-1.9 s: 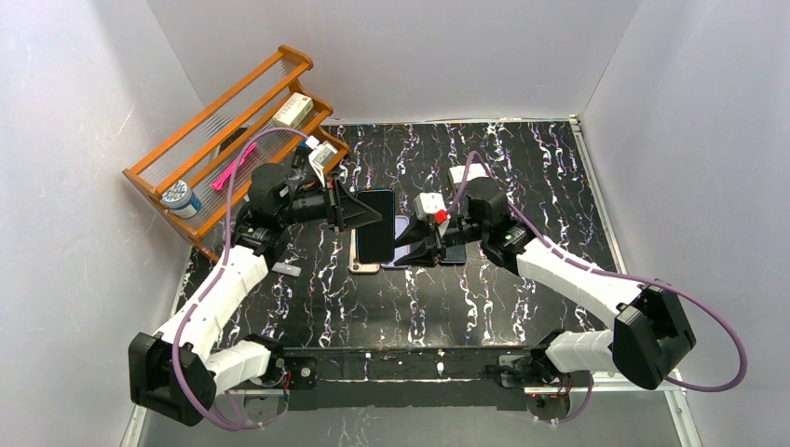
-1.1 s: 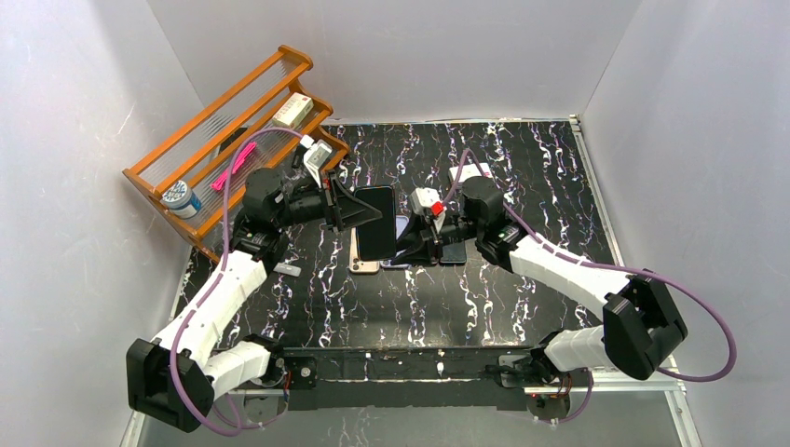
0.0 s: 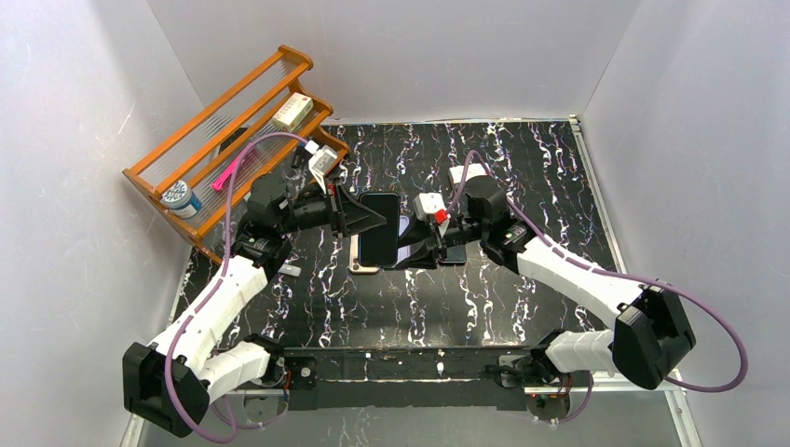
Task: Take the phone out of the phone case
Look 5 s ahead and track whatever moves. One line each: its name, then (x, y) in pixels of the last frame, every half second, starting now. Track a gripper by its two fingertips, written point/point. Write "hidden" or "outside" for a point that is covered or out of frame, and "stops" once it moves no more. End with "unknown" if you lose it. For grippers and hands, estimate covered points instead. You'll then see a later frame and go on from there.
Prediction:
black smartphone: (379, 230) (379, 225) (380, 225) (381, 222) (381, 217) (378, 214) (370, 217) (370, 217) (370, 215) (371, 213) (376, 209)
black phone case: (379, 230) (379, 225) (380, 225) (381, 222) (381, 217) (378, 214) (370, 217) (370, 217) (370, 215) (371, 213) (376, 209)
robot's left gripper: (385, 215)/(386, 217) (385, 211)/(386, 212) (387, 211)/(388, 212) (389, 209)/(389, 210) (391, 206)/(391, 207) (386, 194)/(387, 195) (374, 203)/(376, 203) (371, 201)/(372, 200) (371, 198)/(372, 197) (372, 196)/(372, 196) (382, 197)/(383, 196)
robot's right gripper: (394, 267)/(389, 249) (392, 266)/(388, 252) (390, 263)/(389, 257) (390, 260)/(388, 254) (390, 253)/(388, 247) (389, 233)/(389, 228) (399, 236)/(415, 207) (396, 239)/(405, 234) (396, 238)/(399, 238) (394, 237)/(396, 237) (388, 232)/(389, 231)

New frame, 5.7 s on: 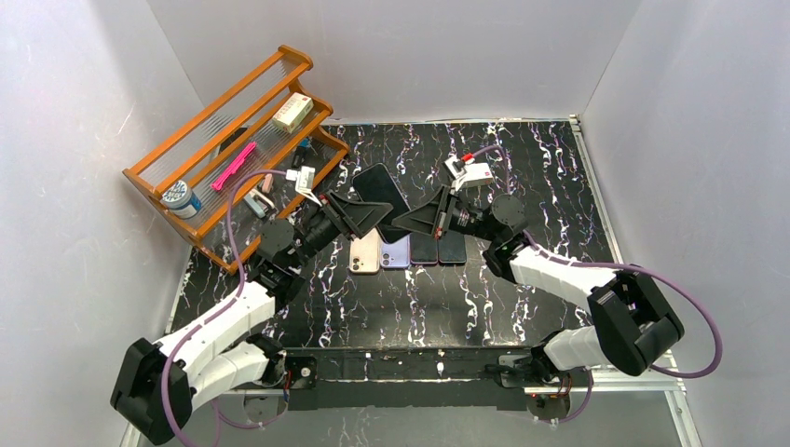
black smartphone: (384, 204) (396, 188) (400, 185) (401, 186) (401, 196) (405, 215) (447, 212) (482, 221) (485, 236) (479, 239) (478, 240)
black phone case: (384, 204) (396, 188) (400, 185) (401, 186) (397, 184) (387, 173) (361, 187) (341, 219) (332, 238) (336, 246) (335, 248)
robot's left gripper: (386, 203)/(392, 204) (378, 213)/(389, 218) (381, 219)/(393, 222) (387, 212)/(397, 213) (396, 208)/(397, 208) (381, 189)/(382, 189) (347, 193)/(349, 192) (325, 236)/(327, 236) (317, 248)/(319, 248) (320, 259)/(327, 259) (312, 262)/(336, 261)
robot's right gripper: (392, 220)/(392, 219) (404, 203)/(404, 203) (405, 204)/(404, 204) (405, 205)/(405, 205) (406, 209)/(406, 209) (409, 236)/(409, 236) (450, 222)/(450, 222) (489, 233)/(490, 234) (485, 251)/(486, 252) (478, 250)/(479, 251) (473, 250)/(481, 256)

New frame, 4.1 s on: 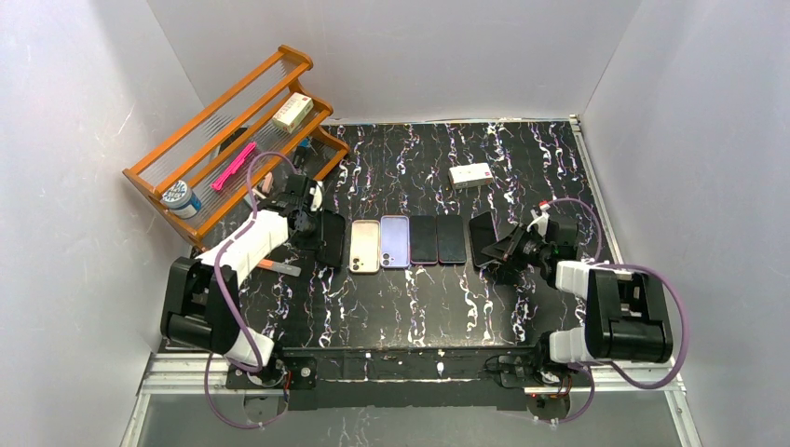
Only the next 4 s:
robot's left gripper: (317, 249)/(319, 249) (319, 260)/(329, 260) (310, 263)/(338, 263) (313, 258)/(346, 255) (317, 253)/(348, 249) (324, 247)/(355, 242) (305, 224)/(339, 220) (216, 207)/(259, 192) (197, 230)/(239, 212)
robot's right gripper: (483, 250)/(484, 251) (478, 250)/(480, 252) (472, 248)/(482, 255) (464, 241)/(486, 250) (469, 241)/(495, 250) (468, 240)/(494, 249) (483, 220)/(512, 228) (533, 197)/(569, 205) (562, 205)/(603, 215)

